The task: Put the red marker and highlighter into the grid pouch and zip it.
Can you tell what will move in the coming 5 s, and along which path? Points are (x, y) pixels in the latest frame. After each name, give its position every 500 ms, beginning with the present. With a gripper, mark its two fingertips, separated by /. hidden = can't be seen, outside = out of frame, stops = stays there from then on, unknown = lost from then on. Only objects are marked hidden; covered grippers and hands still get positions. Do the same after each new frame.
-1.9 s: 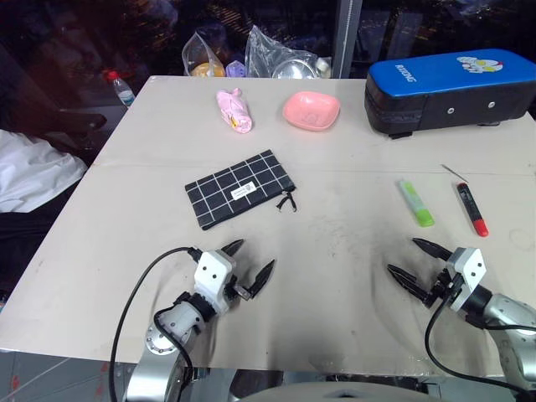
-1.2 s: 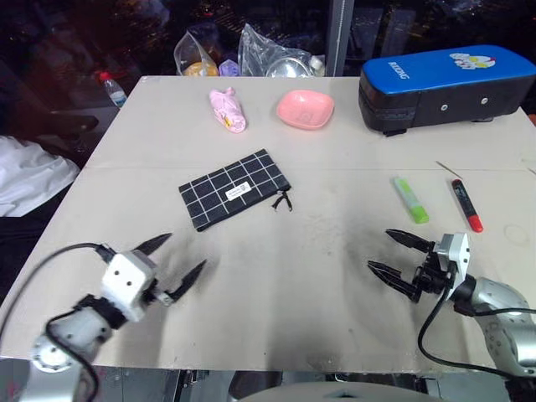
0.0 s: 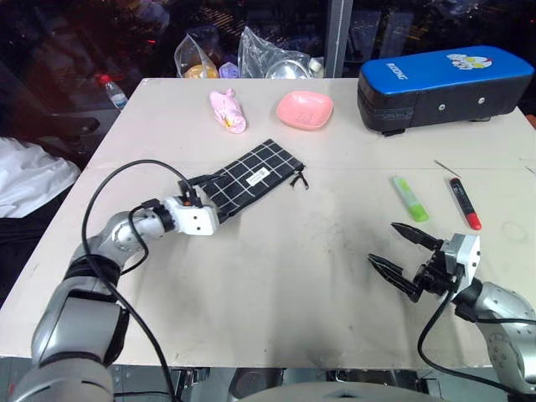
black grid pouch: (250, 179) (262, 171) (263, 154) (276, 158) (294, 175) (298, 183) (298, 184) (302, 181) (302, 178) stops
green highlighter: (410, 199) (412, 198) (405, 196) (403, 196) hidden hidden hidden hidden hidden hidden (399, 192)
black marker with red cap: (466, 204) (466, 204) (458, 199) (458, 199) (457, 198) (457, 198) (454, 195) stops
left gripper: (224, 176)/(229, 209) (249, 167)/(252, 185) (254, 165)/(255, 170) (262, 171)/(265, 174) (278, 193)/(280, 196) (283, 206)/(285, 209) (284, 209)/(286, 212) (286, 205)/(288, 208) (282, 191)/(285, 193) (280, 184)/(284, 186) (280, 179)/(283, 182)
right gripper: (368, 255)/(391, 223) (369, 253)/(394, 221) (368, 241)/(395, 209) (356, 220)/(385, 190) (335, 191)/(364, 166) (330, 186)/(352, 166) (339, 176)/(346, 170) (337, 177)/(340, 173) (332, 182)/(334, 179) (321, 189)/(323, 185) (308, 196)/(311, 192)

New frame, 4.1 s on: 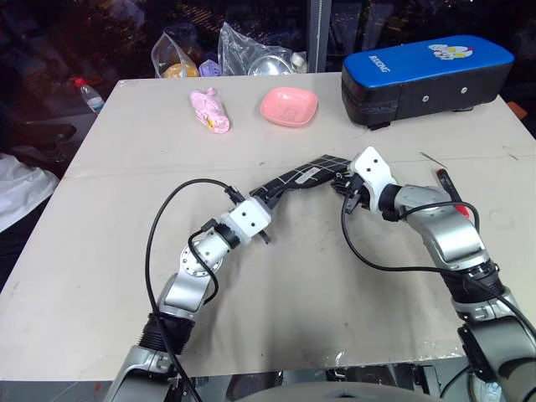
black grid pouch: (301, 177) (301, 176) (301, 176) (302, 173) (311, 179) stops
left gripper: (281, 188)/(284, 190) (280, 183)/(284, 186) (280, 178)/(283, 181) (278, 174)/(281, 177) (288, 189)/(291, 191) (293, 203)/(296, 207) (293, 203)/(296, 207) (291, 203)/(293, 206) stops
right gripper: (331, 183)/(333, 180) (318, 190)/(321, 187) (306, 197)/(308, 193) (303, 196)/(305, 192) (295, 186)/(297, 183) (295, 196)/(296, 191) (299, 195)/(301, 190) (323, 180)/(325, 177) (332, 182)/(334, 178) (346, 179)/(348, 176) (345, 183)/(347, 179)

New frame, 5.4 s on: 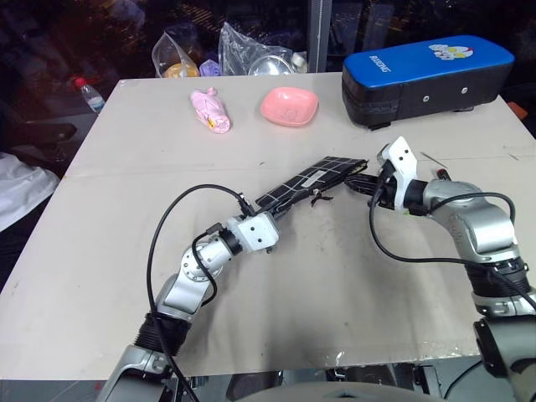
black grid pouch: (312, 183) (310, 180) (311, 181) (310, 182) (312, 178) (302, 180) (314, 177) (311, 175) (308, 173) (312, 174) (316, 173)
green highlighter: (399, 192) (399, 192) (399, 192) hidden (399, 192) hidden (400, 193) (398, 193) (396, 193) (384, 167) (360, 160)
left gripper: (289, 200)/(291, 203) (290, 200)/(292, 203) (289, 200)/(292, 203) (289, 202)/(291, 205) (288, 198)/(291, 202) (286, 195)/(289, 199) (284, 194)/(286, 198) (284, 191)/(287, 194) (284, 188)/(287, 191) (288, 187)/(291, 190) (292, 187)/(295, 190)
right gripper: (344, 182)/(346, 178) (338, 176)/(340, 173) (343, 176)/(345, 173) (332, 180)/(334, 176) (311, 181)/(313, 175) (295, 189)/(305, 164) (322, 199)/(328, 152) (356, 201)/(365, 173) (390, 203)/(402, 193) (379, 177)/(390, 162) (360, 169)/(364, 151)

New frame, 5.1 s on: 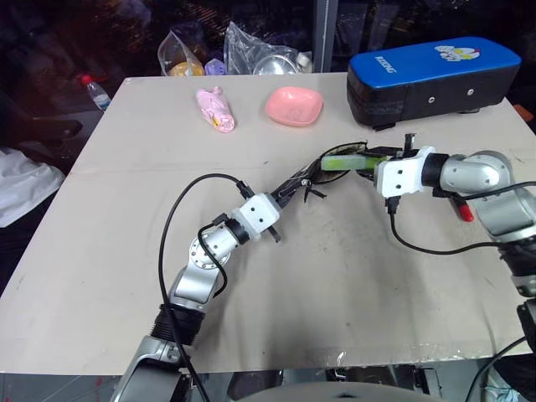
black grid pouch: (317, 173) (316, 168) (317, 178) (321, 174) (327, 174) (329, 174) (330, 175) (331, 175) (332, 176) (332, 180) (333, 186)
green highlighter: (354, 162) (329, 170) (323, 177) (329, 176) (336, 175) (338, 174) (339, 174) (339, 174) hidden hidden hidden
black marker with red cap: (457, 195) hidden (455, 194) (456, 195) (457, 195) (459, 180) (429, 145) (366, 164) (342, 175) (332, 181) (334, 184)
left gripper: (292, 187)/(296, 190) (294, 190)/(297, 193) (295, 193)/(298, 197) (297, 190)/(300, 194) (299, 187)/(302, 190) (300, 186)/(302, 189) (302, 186)/(304, 190) (304, 187)/(307, 190) (306, 187)/(308, 190) (309, 192)/(312, 196) (314, 199)/(316, 203)
right gripper: (356, 171)/(358, 152) (328, 178)/(322, 161) (318, 188)/(317, 166) (362, 197)/(373, 169) (418, 207)/(440, 188) (454, 200)/(467, 192) (439, 161)/(446, 151) (382, 168)/(380, 151) (345, 183)/(339, 157) (344, 196)/(348, 161) (325, 216)/(344, 193)

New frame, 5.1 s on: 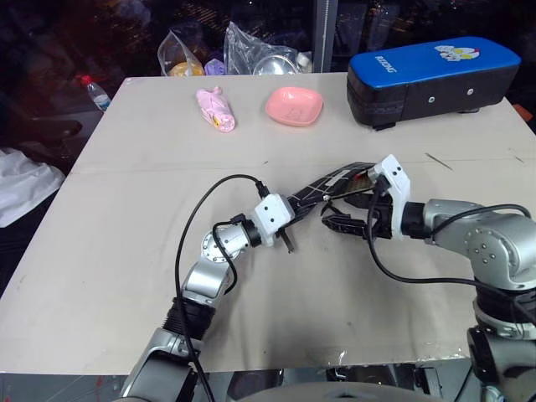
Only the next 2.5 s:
black grid pouch: (333, 188) (337, 188) (338, 189) (339, 189) (327, 194) (320, 199)
left gripper: (315, 200)/(317, 204) (318, 203)/(320, 207) (318, 205)/(320, 209) (317, 209)/(319, 212) (278, 209)/(294, 222) (237, 218)/(266, 235)
right gripper: (322, 220)/(343, 199) (310, 216)/(320, 205) (337, 205)/(340, 202) (390, 185)/(392, 182) (390, 203)/(404, 189) (392, 219)/(415, 196)

